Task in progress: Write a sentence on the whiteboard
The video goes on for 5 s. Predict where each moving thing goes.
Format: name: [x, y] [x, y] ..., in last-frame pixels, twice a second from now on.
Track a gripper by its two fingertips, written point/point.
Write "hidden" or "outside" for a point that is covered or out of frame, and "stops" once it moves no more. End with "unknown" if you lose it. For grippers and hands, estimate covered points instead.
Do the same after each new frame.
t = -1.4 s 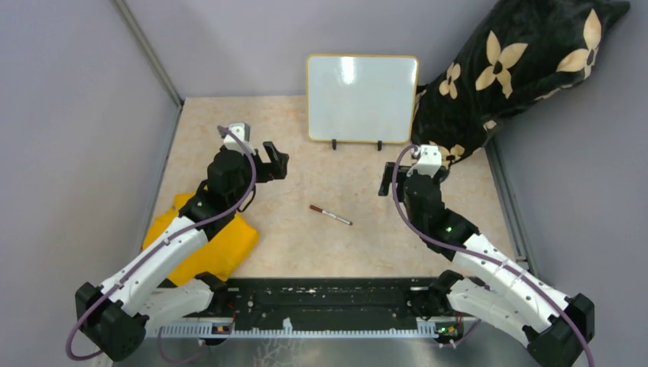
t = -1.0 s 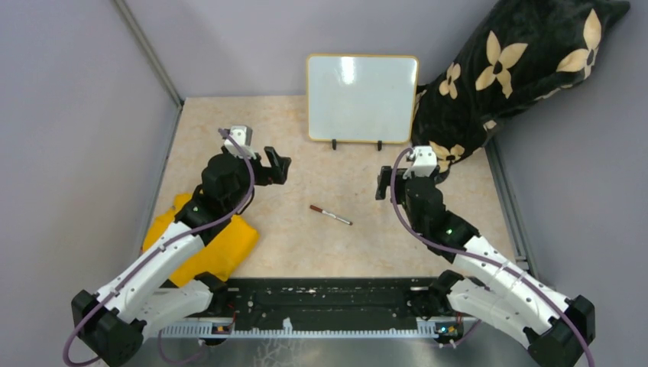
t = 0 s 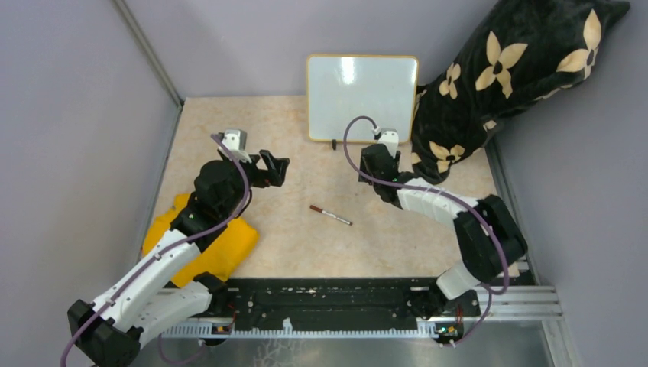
yellow-framed whiteboard: [361, 98] [361, 98] [361, 98] [362, 98] [364, 97] [364, 100] [355, 120] [346, 140] [344, 147] [344, 151] [344, 153]
robot's right gripper: [366, 170]/[384, 171] [373, 154]/[388, 157] [376, 152]/[387, 154] [377, 149]/[386, 150] [379, 148]/[381, 148] [379, 149]/[381, 149] [376, 164]/[378, 164] [369, 189]/[371, 189] [366, 199]/[369, 199] stops

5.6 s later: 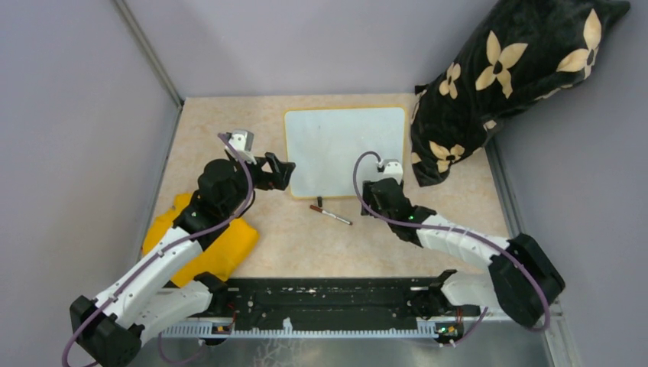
white marker pen: [332, 215] [332, 215] [332, 215] [332, 215] [332, 217] [332, 219] [337, 224] [347, 231] [347, 231] [347, 231] [343, 226]
robot's right gripper: [363, 201]/[382, 200] [341, 216]/[357, 208] [324, 220]/[339, 210] [331, 223]/[344, 215] [328, 230]/[337, 225] [326, 229]/[335, 223] [333, 228]/[334, 227] [351, 233]/[352, 233] [347, 233]/[356, 231] [345, 230]/[348, 229] [350, 236]/[351, 235]

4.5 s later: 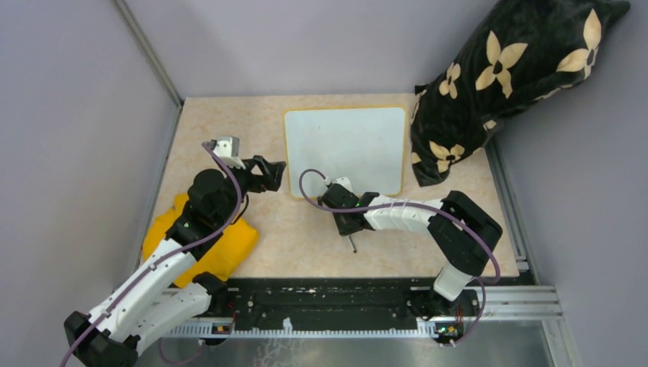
white marker pen: [347, 231] [343, 226] [338, 221] [334, 216] [331, 215] [329, 215] [327, 220] [326, 220] [328, 221] [331, 222] [345, 224]
red marker cap: hidden hidden hidden [327, 197] [326, 196] [325, 197] [324, 200] [321, 201] [322, 201] [318, 196] [307, 183]
robot's left gripper: [257, 160]/[284, 162] [256, 159]/[283, 161] [298, 165]/[314, 176] [320, 179]/[325, 193] [330, 191]/[331, 202] [331, 194]/[331, 198] [330, 197]/[330, 198] [327, 197]/[327, 197] [325, 194]/[326, 194] [322, 190]/[322, 190] [311, 170]/[311, 170]
robot's right gripper: [345, 230]/[348, 229] [350, 236]/[351, 235] [336, 218]/[337, 217] [332, 212]/[332, 211] [329, 211]/[330, 210] [327, 211]/[328, 210] [322, 216]/[330, 207] [315, 216]/[319, 211] [318, 215]/[319, 214] [321, 216]/[322, 215] [331, 220]/[332, 219]

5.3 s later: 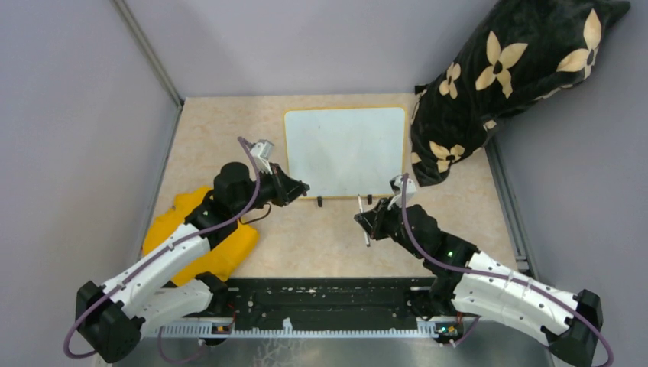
white marker pen: [363, 220] [366, 223] [367, 224] [365, 225] [354, 223] [337, 225] [328, 227] [326, 227] [325, 228] [325, 228] [315, 198]
red marker cap: [305, 192] [294, 229] [297, 232] stops
robot's left gripper: [307, 185]/[307, 185] [297, 226]/[297, 226] [299, 230]/[301, 229] [296, 228]/[304, 227] [291, 198]/[312, 199] [313, 196]/[318, 211] [319, 207]/[318, 218] [321, 213]/[320, 217] [321, 212]/[320, 217] [320, 215]/[320, 215] [306, 189]/[306, 189]
robot's right gripper: [357, 215]/[359, 215] [361, 218]/[363, 217] [361, 219]/[363, 219] [361, 219]/[363, 219] [354, 219]/[355, 218] [323, 223]/[324, 221] [317, 225]/[317, 224] [315, 224]/[316, 223] [315, 225]/[315, 224] [314, 227]/[315, 226] [317, 210]/[323, 197]

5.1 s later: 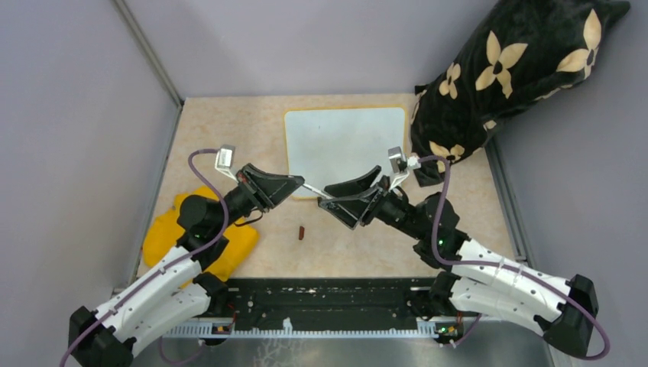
white marker pen: [312, 189] [303, 171] [305, 174] [302, 170] [301, 169] [302, 168] [303, 170] [302, 171] [301, 172] [309, 169] [344, 167]
robot's left gripper: [302, 178]/[302, 178] [289, 162]/[289, 162] [285, 163]/[285, 163] [283, 160]/[283, 160] [283, 158]/[283, 158] [284, 159]/[284, 159] [284, 161]/[284, 161] [284, 162]/[284, 162] [284, 162]/[284, 162] [286, 166]/[285, 166] [253, 153]/[273, 154]
robot's right gripper: [320, 200]/[324, 187] [323, 187]/[327, 175] [312, 189]/[318, 180] [303, 175]/[305, 170] [302, 173]/[303, 169] [301, 172]/[303, 169] [302, 171]/[304, 167] [301, 170]/[303, 168] [302, 170]/[302, 169] [303, 170]/[304, 169] [355, 158]/[358, 158]

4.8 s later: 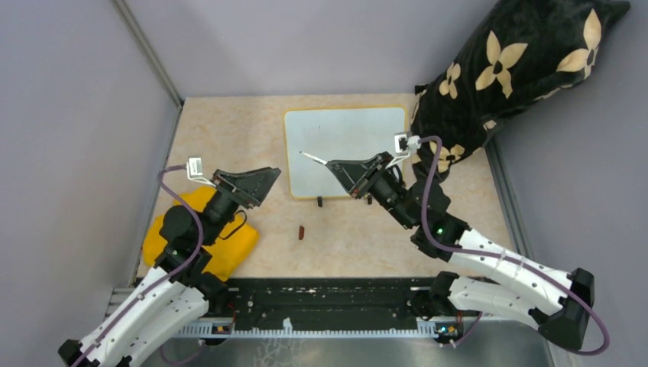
white marker pen: [324, 162] [374, 174] [378, 178] [364, 187] [356, 192] [355, 191] [357, 191] [356, 191] [352, 192] [350, 195] [348, 196]
robot's left gripper: [271, 167]/[278, 168] [252, 150]/[281, 151] [253, 141]/[278, 141] [267, 161]/[284, 159] [272, 164]/[287, 163] [271, 153]/[287, 156] [269, 154]/[286, 157] [276, 165]/[286, 168] [284, 172]/[289, 175] [290, 176]/[294, 180] [293, 179]/[296, 182]
robot's right gripper: [329, 161]/[331, 161] [373, 166]/[376, 166] [374, 169]/[377, 169] [359, 182]/[362, 181] [350, 186]/[353, 185] [350, 189]/[352, 188] [354, 187]/[356, 186] [353, 188]/[355, 187] [350, 190]/[352, 188] [345, 191]/[348, 190] [341, 191]/[344, 190]

